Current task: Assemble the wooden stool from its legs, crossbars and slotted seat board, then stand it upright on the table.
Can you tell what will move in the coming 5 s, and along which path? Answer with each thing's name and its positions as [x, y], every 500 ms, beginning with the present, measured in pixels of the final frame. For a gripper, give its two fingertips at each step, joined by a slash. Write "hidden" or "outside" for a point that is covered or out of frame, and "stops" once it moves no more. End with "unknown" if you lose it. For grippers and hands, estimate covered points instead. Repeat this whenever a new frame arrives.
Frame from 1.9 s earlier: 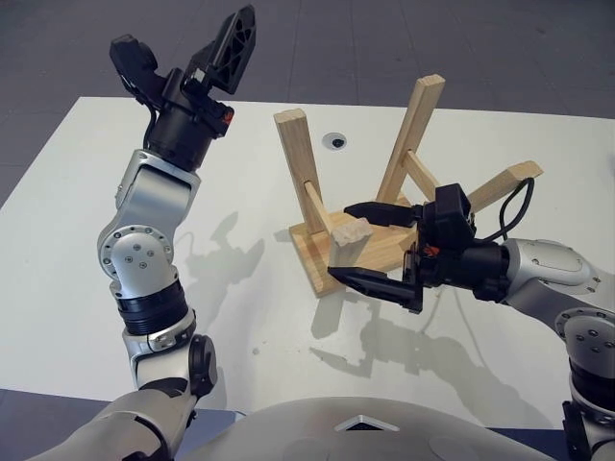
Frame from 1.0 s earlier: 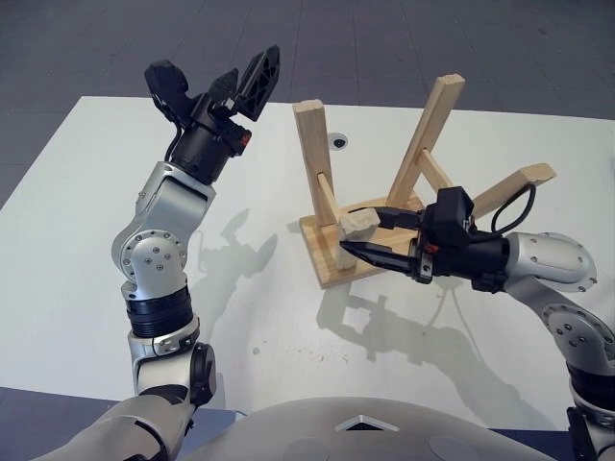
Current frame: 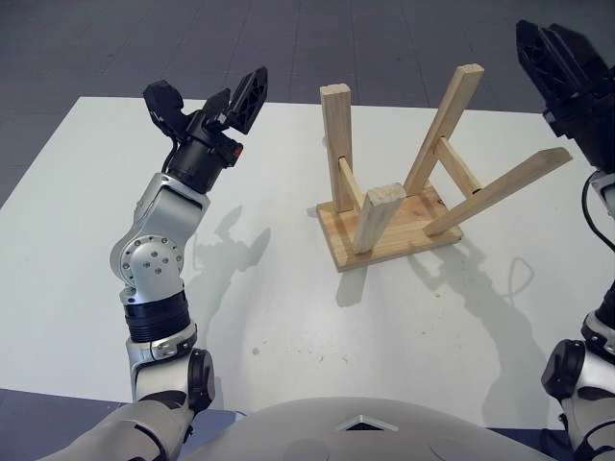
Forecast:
wooden stool: [415, 174] [422, 181] [417, 199] [400, 196] [370, 181] [363, 178] [364, 174] [360, 172] [359, 167] [350, 168] [336, 169]
left gripper: [265, 67]/[229, 88] [263, 78]/[228, 99] [273, 93]/[239, 112] [270, 101]/[237, 118] [276, 56]/[232, 72] [347, 83]/[288, 82] [393, 100]/[330, 86] [406, 92]/[345, 85] [356, 93]/[302, 97] [303, 138]/[251, 138] [261, 167]/[208, 165]
right gripper: [520, 21]/[553, 25] [598, 83]/[605, 86] [613, 74]/[613, 79] [492, 165]/[536, 162] [481, 89]/[544, 96] [441, 81]/[504, 79] [443, 46]/[491, 60] [456, 66]/[497, 82] [458, 73]/[481, 87] [456, 122]/[499, 131] [433, 165]/[485, 159]

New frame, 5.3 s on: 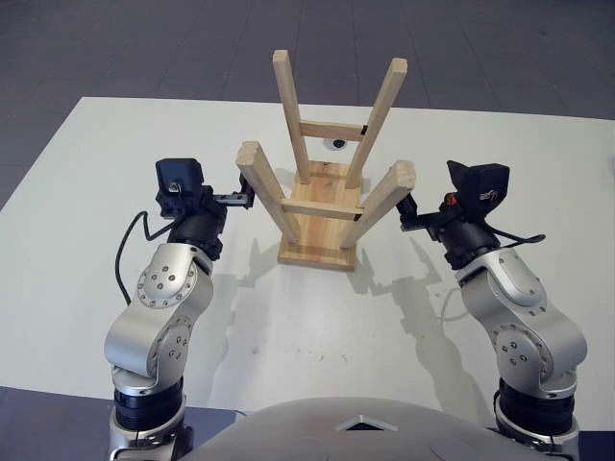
wooden stool: [325, 171] [320, 172] [314, 171] [308, 169] [304, 167] [308, 163] [309, 161] [309, 158] [308, 158] [326, 172] [332, 177]
left gripper: [246, 171]/[189, 168] [210, 150]/[155, 151] [240, 177]/[190, 161] [269, 203]/[225, 172] [292, 223]/[253, 179] [288, 214]/[250, 174] [284, 221]/[255, 186] [280, 227]/[259, 198] [280, 222]/[265, 202] [290, 236]/[276, 219] [290, 241]/[277, 222]
right gripper: [400, 184]/[448, 160] [390, 190]/[435, 163] [382, 198]/[420, 170] [374, 206]/[405, 178] [368, 214]/[394, 185] [370, 221]/[397, 193] [370, 221]/[396, 193] [371, 221]/[394, 193] [369, 225]/[392, 198] [378, 235]/[394, 208] [383, 239]/[390, 216]

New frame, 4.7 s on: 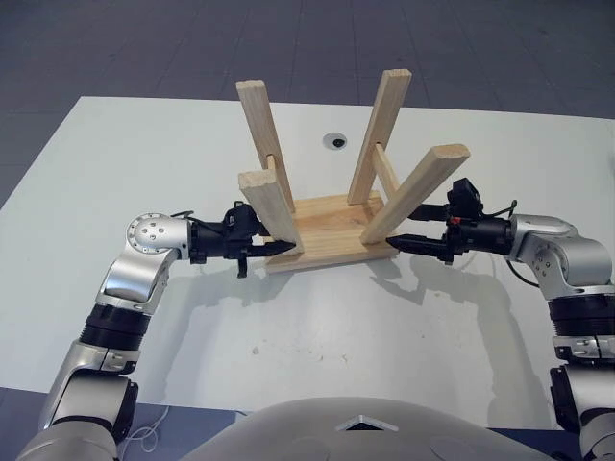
wooden stool: [338, 181] [329, 175] [323, 169] [312, 172] [304, 186] [304, 193] [305, 192] [307, 190] [310, 196] [304, 200] [308, 180]
left gripper: [296, 245]/[283, 227] [288, 235]/[276, 218] [288, 216]/[277, 206] [279, 206]/[269, 204] [257, 189]/[249, 201] [256, 208]/[245, 204] [271, 254]/[254, 217] [274, 254]/[256, 215] [270, 250]/[256, 220] [258, 243]/[247, 221] [258, 179]/[249, 178]
right gripper: [385, 239]/[397, 212] [382, 237]/[387, 216] [379, 223]/[380, 213] [394, 209]/[397, 200] [390, 223]/[399, 209] [376, 236]/[389, 212] [370, 235]/[383, 197] [366, 249]/[378, 214] [367, 263]/[377, 240] [368, 259]/[376, 242] [383, 189]/[393, 184]

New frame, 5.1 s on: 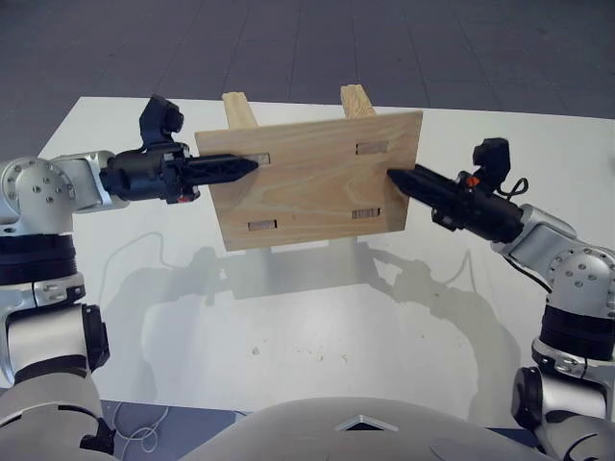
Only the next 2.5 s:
wooden stool: [309, 176] [309, 133] [279, 122] [248, 111] [241, 109] [240, 109]
left gripper: [258, 164]/[250, 168] [269, 108]/[259, 120] [235, 91]/[232, 109] [201, 75]/[204, 97] [215, 75]/[216, 121] [204, 31]/[199, 71]
right gripper: [387, 172]/[398, 170] [443, 101]/[440, 116] [424, 131]/[423, 145] [405, 160]/[407, 174] [412, 155]/[414, 173] [419, 145]/[436, 158]

